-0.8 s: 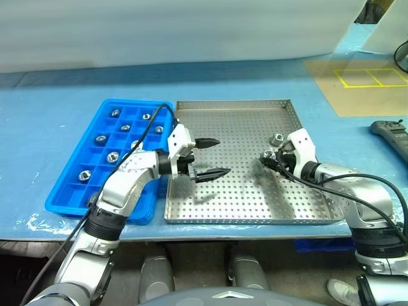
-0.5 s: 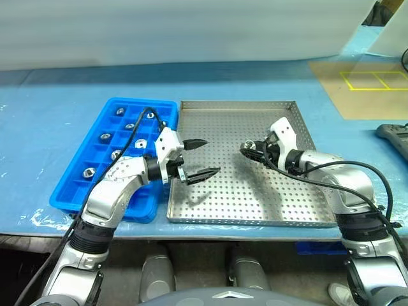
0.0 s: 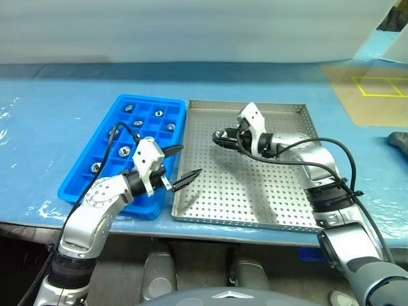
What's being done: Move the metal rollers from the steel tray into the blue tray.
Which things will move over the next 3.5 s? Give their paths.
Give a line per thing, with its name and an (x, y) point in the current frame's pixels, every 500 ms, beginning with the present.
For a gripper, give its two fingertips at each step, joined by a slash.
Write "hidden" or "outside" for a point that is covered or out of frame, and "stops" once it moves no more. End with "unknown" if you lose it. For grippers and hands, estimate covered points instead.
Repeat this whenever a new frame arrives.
metal roller: (221, 135) (195, 131) (182, 138) (172, 145) (171, 147) (175, 150) hidden (152, 156)
left gripper: (184, 147)/(202, 169) (169, 152)/(189, 172) (163, 156)/(186, 175) (161, 157)/(184, 176) (162, 155)/(185, 173) (169, 149)/(192, 168) (191, 142)/(209, 164) (204, 138)/(220, 161)
right gripper: (215, 133)/(212, 140) (191, 129)/(187, 137) (179, 135)/(177, 144) (170, 142)/(169, 151) (169, 142)/(170, 152) (181, 129)/(177, 150) (234, 118)/(223, 135) (277, 119)/(259, 129)

